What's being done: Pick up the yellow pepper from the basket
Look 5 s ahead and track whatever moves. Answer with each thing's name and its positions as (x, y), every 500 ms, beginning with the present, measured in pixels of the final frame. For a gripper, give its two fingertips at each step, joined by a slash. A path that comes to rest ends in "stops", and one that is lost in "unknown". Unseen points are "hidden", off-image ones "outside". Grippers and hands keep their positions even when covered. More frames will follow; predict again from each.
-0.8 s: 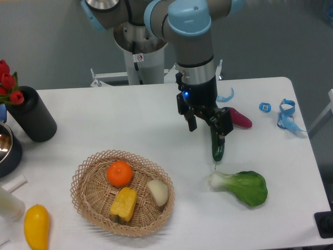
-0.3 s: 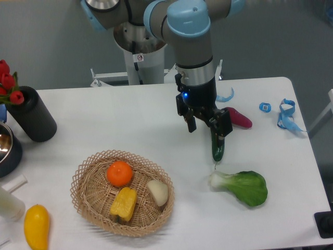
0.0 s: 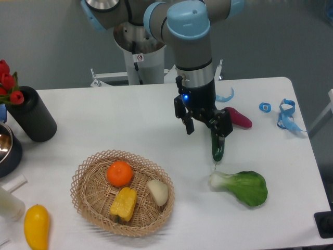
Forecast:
yellow bell pepper: (123, 204) (123, 204) (123, 204) (123, 204) (123, 204) (123, 205) (121, 205) (120, 206) (120, 206) (129, 207) (140, 208)
gripper: (220, 145)/(192, 133) (208, 159)/(178, 149) (186, 179)/(153, 173) (158, 195)/(128, 187) (152, 201)/(122, 193) (142, 204)/(114, 195) (135, 205)/(108, 195) (132, 207)/(111, 199) (124, 205)/(120, 203) (132, 204)/(127, 203) (154, 205)/(148, 203)

